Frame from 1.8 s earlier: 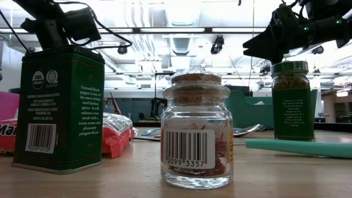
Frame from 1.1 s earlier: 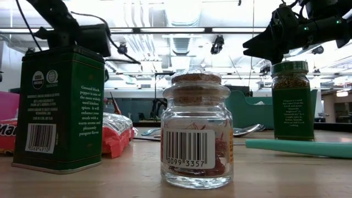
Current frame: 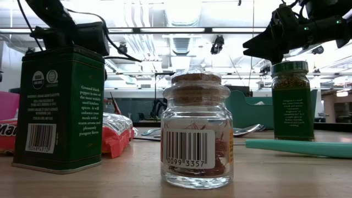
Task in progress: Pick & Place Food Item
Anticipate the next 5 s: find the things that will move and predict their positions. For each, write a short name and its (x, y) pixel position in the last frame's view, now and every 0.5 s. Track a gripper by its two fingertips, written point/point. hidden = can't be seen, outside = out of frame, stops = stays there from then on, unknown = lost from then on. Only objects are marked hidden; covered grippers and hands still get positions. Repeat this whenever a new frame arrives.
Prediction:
colorful snack pouch: hidden hidden hidden hidden hidden hidden hidden (101, 76) (115, 67) (146, 58) (176, 51)
robot's left gripper: (80, 118)/(79, 123) (80, 118)/(79, 123) (79, 120)/(78, 121) (80, 118)/(80, 118) (89, 103)/(89, 103) (95, 89)/(95, 89) (98, 82)/(98, 82) (104, 69)/(104, 69) (120, 45)/(120, 45) (147, 34)/(147, 34) (172, 29)/(172, 29)

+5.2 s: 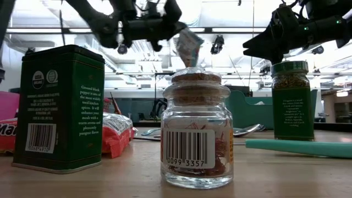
colorful snack pouch: (189, 48) (217, 51) (228, 57) (233, 69) (238, 82) (244, 95) (244, 98) (244, 99) stops
robot's left gripper: (186, 25)/(186, 25) (214, 28)/(214, 28) (225, 35)/(225, 35) (235, 49)/(235, 49) (238, 66)/(238, 66) (238, 69)/(240, 68) (237, 70)/(242, 66) (237, 59)/(241, 54) (227, 31)/(229, 26) (194, 37)/(196, 32) (141, 47)/(145, 43)

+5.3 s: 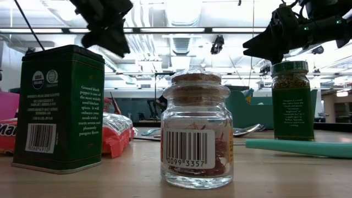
robot's left gripper: (124, 57)/(130, 54) (99, 66)/(107, 60) (64, 81)/(73, 76) (60, 113)/(65, 111) (62, 113)/(61, 111) (68, 107)/(68, 105) (68, 108)/(67, 105) (69, 107)/(69, 104) (69, 108)/(67, 100) (55, 110)/(55, 101) (54, 105)/(69, 97)

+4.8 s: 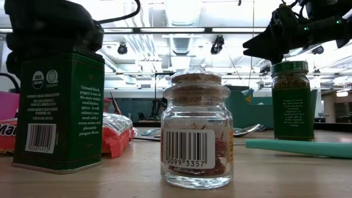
red ramen packet: (64, 135) (64, 135) (64, 135) (64, 135) (64, 135) (64, 135) (63, 135) (63, 134) (63, 134) (68, 130) (80, 120)
robot's left gripper: (51, 111)/(62, 104) (58, 101)/(75, 91) (49, 110)/(63, 92) (36, 133)/(47, 113) (37, 135)/(40, 115) (50, 131)/(52, 109) (48, 143)/(50, 121) (48, 141)/(50, 125) (49, 137)/(49, 129) (51, 133)/(51, 132) (57, 126)/(57, 126)

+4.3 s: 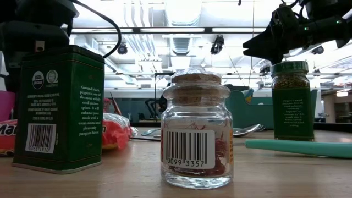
red ramen packet: (63, 134) (75, 124) (87, 114) (99, 99) (120, 71) (146, 44) (160, 50) (191, 61) (216, 64) (232, 75) (235, 82)
robot's left gripper: (51, 135)/(51, 130) (53, 131)/(53, 131) (71, 107)/(71, 107) (98, 71)/(98, 71) (123, 33)/(123, 33) (139, 17)/(139, 17) (155, 27)/(155, 27) (192, 42)/(192, 42) (218, 46)/(218, 46) (234, 55)/(234, 55) (235, 65)/(235, 65)

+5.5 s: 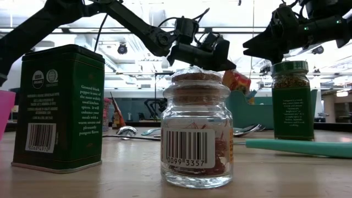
robot's left gripper: (234, 67)/(236, 66) (233, 68)/(236, 66) (235, 63)/(238, 60) (232, 72)/(237, 69) (231, 73)/(239, 68) (233, 77)/(241, 71) (227, 89)/(236, 83) (218, 80)/(227, 74) (218, 60)/(224, 53) (169, 37)/(174, 29) (155, 38)/(160, 30)

